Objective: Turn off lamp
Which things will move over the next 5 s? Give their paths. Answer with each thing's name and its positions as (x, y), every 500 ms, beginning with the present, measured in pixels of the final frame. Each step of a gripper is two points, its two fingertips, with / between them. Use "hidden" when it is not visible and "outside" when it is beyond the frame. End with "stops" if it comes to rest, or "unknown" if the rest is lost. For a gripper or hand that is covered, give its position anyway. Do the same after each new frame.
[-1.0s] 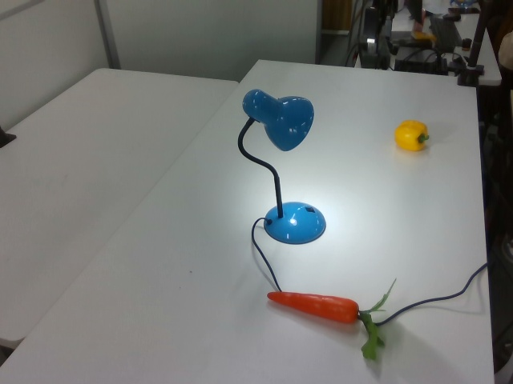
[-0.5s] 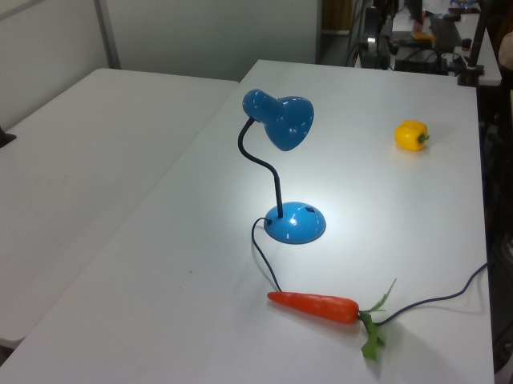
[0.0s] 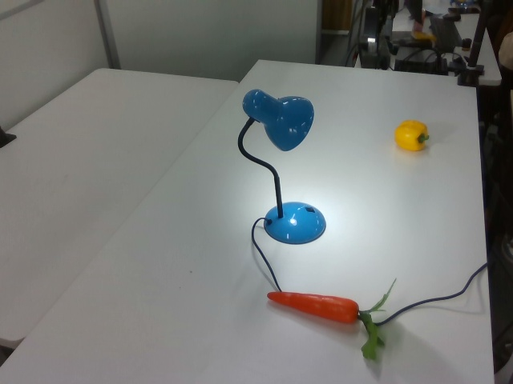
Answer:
robot gripper: (370, 53)/(374, 37) (376, 42)/(377, 38) (376, 44)/(377, 40) (359, 93)/(360, 89) (346, 135)/(347, 132) (333, 167)/(333, 164) (322, 190)/(323, 186) (317, 201)/(318, 198) (315, 207)/(316, 203) (316, 207)/(317, 204) (323, 207)/(324, 203)

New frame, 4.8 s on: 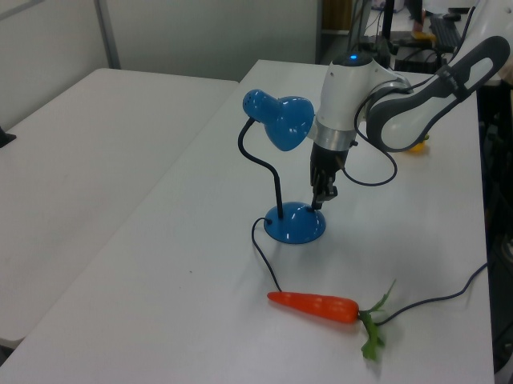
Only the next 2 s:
robot gripper: (317, 208)/(317, 205) (334, 203)/(335, 200) (351, 143)/(352, 140) (365, 82)/(365, 79) (372, 51)/(373, 47)

